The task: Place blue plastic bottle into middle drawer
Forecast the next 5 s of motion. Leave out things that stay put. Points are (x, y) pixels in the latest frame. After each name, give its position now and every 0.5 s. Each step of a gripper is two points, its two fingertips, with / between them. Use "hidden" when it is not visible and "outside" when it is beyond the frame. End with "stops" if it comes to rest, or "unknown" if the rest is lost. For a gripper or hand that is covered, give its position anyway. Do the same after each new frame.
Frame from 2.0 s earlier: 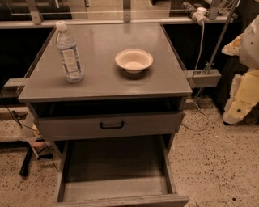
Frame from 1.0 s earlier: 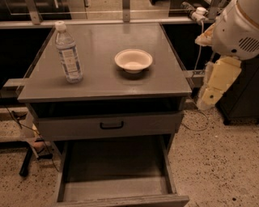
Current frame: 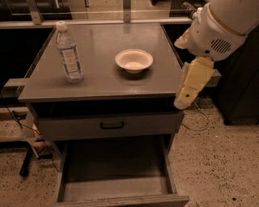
robot gripper: (178, 106)/(175, 44) (155, 99)/(169, 48) (135, 77)/(163, 39) (125, 73)/(153, 37) (114, 70)/(143, 35) (103, 67)/(132, 34) (89, 65)/(117, 32) (81, 64)/(106, 30) (74, 63)/(96, 30) (72, 62)/(94, 30) (63, 63)/(86, 32)

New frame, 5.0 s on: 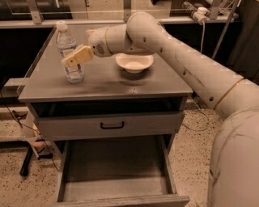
clear plastic bottle with blue label: (70, 55) (70, 53) (71, 52) (71, 51) (71, 51) (72, 52) (76, 53) (75, 65) (73, 78) (72, 86) (75, 92)
robot gripper: (63, 63)/(86, 32) (61, 60)/(81, 35) (59, 58)/(77, 38) (59, 56)/(74, 40) (59, 55)/(74, 39) (60, 56)/(75, 40) (64, 58)/(79, 40) (61, 71)/(78, 52) (58, 83)/(77, 65) (55, 92)/(76, 73) (57, 98)/(79, 79)

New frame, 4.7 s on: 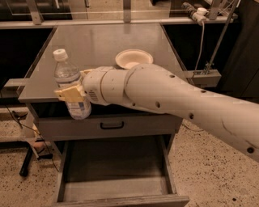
clear plastic bottle with blue label: (72, 87) (76, 95) (83, 119) (90, 142) (95, 149) (101, 161) (105, 161) (104, 161) (98, 169) (99, 171) (100, 172)
robot gripper: (55, 93)/(76, 74) (58, 100)/(81, 82) (65, 122)/(89, 105) (73, 143)/(97, 128) (78, 150)/(103, 136) (86, 160)/(111, 149) (90, 159)/(114, 150) (90, 159)/(114, 151) (84, 166)/(108, 158) (87, 167)/(109, 161) (87, 168)/(109, 163)

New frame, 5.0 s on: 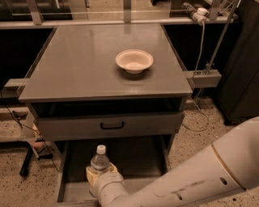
clear plastic bottle with blue label: (100, 172) (104, 171) (108, 167) (112, 163) (112, 164) (111, 166) (111, 165) (111, 163) (111, 163) (113, 161) (114, 160)
robot gripper: (87, 168)/(109, 163) (92, 167)/(113, 163) (98, 162)/(118, 159) (102, 158)/(122, 155) (102, 158)/(121, 157) (101, 160)/(120, 160) (101, 159)/(121, 160) (102, 158)/(121, 158) (102, 158)/(121, 158) (103, 158)/(123, 158) (104, 157)/(124, 157)

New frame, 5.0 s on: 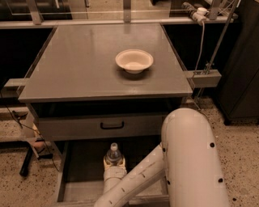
robot gripper: (104, 157)/(124, 157) (103, 157)/(122, 157) (102, 158)/(121, 158) (102, 159)/(121, 159) (102, 159)/(121, 159) (103, 159)/(122, 159) (98, 161)/(128, 161) (93, 163)/(134, 163) (93, 165)/(136, 164) (92, 167)/(135, 164) (93, 167)/(136, 164)

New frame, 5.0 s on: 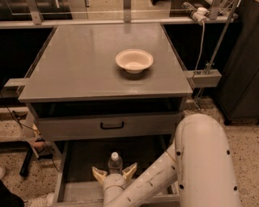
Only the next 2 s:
clear plastic bottle with blue label: (115, 165) (115, 165) (121, 162) (130, 156) (139, 149)
robot gripper: (93, 167)/(136, 164) (99, 167)/(144, 164) (112, 163)/(156, 164) (128, 159)/(171, 164) (142, 154)/(186, 165)

